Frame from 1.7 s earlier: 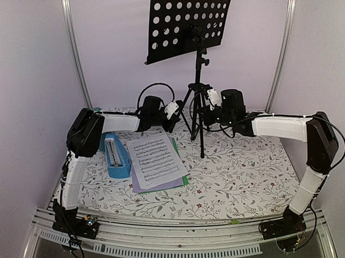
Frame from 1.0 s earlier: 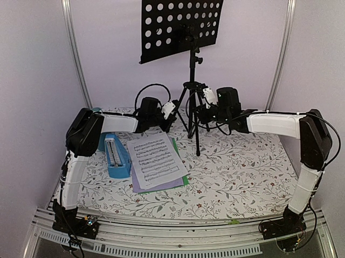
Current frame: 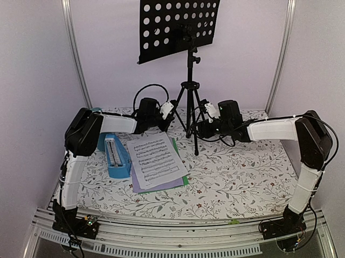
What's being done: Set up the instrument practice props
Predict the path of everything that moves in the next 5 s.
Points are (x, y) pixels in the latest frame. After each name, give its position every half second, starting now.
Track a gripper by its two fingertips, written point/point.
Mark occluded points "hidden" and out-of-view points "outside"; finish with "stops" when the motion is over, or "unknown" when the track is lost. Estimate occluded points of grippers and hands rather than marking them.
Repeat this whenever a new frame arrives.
black tripod music stand: (187, 69) (187, 69) (187, 69) (188, 69) (191, 70) (194, 72) (197, 74) (200, 75) (201, 76) (197, 75) (194, 74)
robot's left gripper: (170, 117)/(171, 119) (170, 117)/(171, 119) (169, 117)/(171, 119) (170, 117)/(171, 119) (171, 118)/(172, 119) (172, 119)/(173, 120) (174, 119)/(175, 121) (175, 120)/(176, 121) (174, 120)/(175, 121) (168, 119)/(171, 123) (160, 116)/(167, 123)
robot's right gripper: (193, 128)/(203, 124) (190, 133)/(199, 130) (193, 135)/(196, 134) (196, 135)/(198, 135) (200, 138)/(202, 137) (204, 141)/(206, 140) (207, 144)/(209, 143) (209, 147)/(211, 146) (207, 148)/(209, 147) (206, 151)/(210, 150) (204, 150)/(211, 148)

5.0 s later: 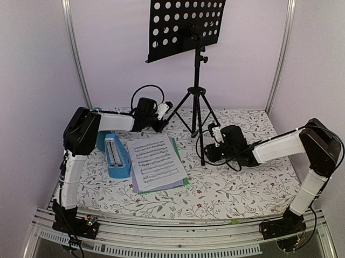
black tripod music stand: (194, 74) (194, 74) (194, 74) (194, 74) (194, 74) (194, 74) (194, 75) (193, 76) (192, 78) stops
robot's left gripper: (160, 116)/(167, 123) (162, 111)/(172, 121) (162, 100)/(173, 109) (170, 90)/(181, 95) (185, 87)/(195, 91) (193, 74)/(202, 77) (201, 76)/(204, 77) (200, 79)/(203, 80) (200, 81)/(203, 83) (200, 84)/(203, 86) (201, 86)/(203, 87)
robot's right gripper: (204, 150)/(211, 147) (200, 150)/(215, 145) (207, 128)/(223, 123) (209, 99)/(222, 91) (212, 96)/(224, 86) (211, 97)/(222, 86) (211, 100)/(222, 89) (211, 102)/(222, 90) (205, 108)/(215, 95) (198, 108)/(208, 95) (199, 109)/(206, 98)

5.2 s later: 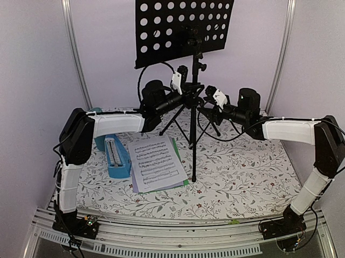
robot's right gripper: (198, 108)/(204, 99) (199, 106)/(202, 102) (197, 108)/(203, 104) (205, 104)/(212, 100) (206, 101)/(212, 96) (204, 98)/(210, 94) (204, 99)/(210, 95) (203, 110)/(210, 106) (204, 106)/(210, 102) (204, 100)/(211, 96) (203, 99)/(210, 95)

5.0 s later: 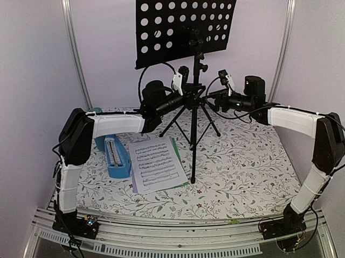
robot's right gripper: (203, 99)/(210, 95) (204, 98)/(211, 95) (204, 102)/(211, 99) (203, 106)/(210, 103) (205, 106)/(212, 102) (205, 101)/(212, 97) (204, 99)/(211, 95) (205, 99)/(212, 96) (205, 114)/(212, 111) (208, 106)/(215, 101) (204, 99)/(212, 94)

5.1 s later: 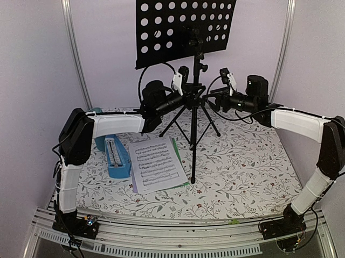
robot's right gripper: (203, 98)/(211, 93) (203, 98)/(211, 94) (205, 111)/(212, 107) (207, 106)/(216, 101) (203, 108)/(209, 101) (200, 104)/(205, 99) (203, 103)/(205, 102) (203, 102)/(204, 105) (209, 98)/(212, 102) (211, 115)/(219, 105) (203, 114)/(210, 102)

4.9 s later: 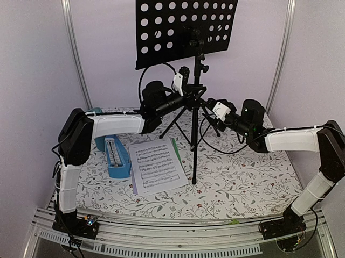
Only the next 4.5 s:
robot's right gripper: (203, 114)/(211, 101) (203, 108)/(209, 97) (202, 107)/(204, 101) (201, 107)/(204, 102) (202, 108)/(204, 105) (203, 110)/(211, 98) (199, 109)/(204, 97) (201, 106)/(203, 100) stops

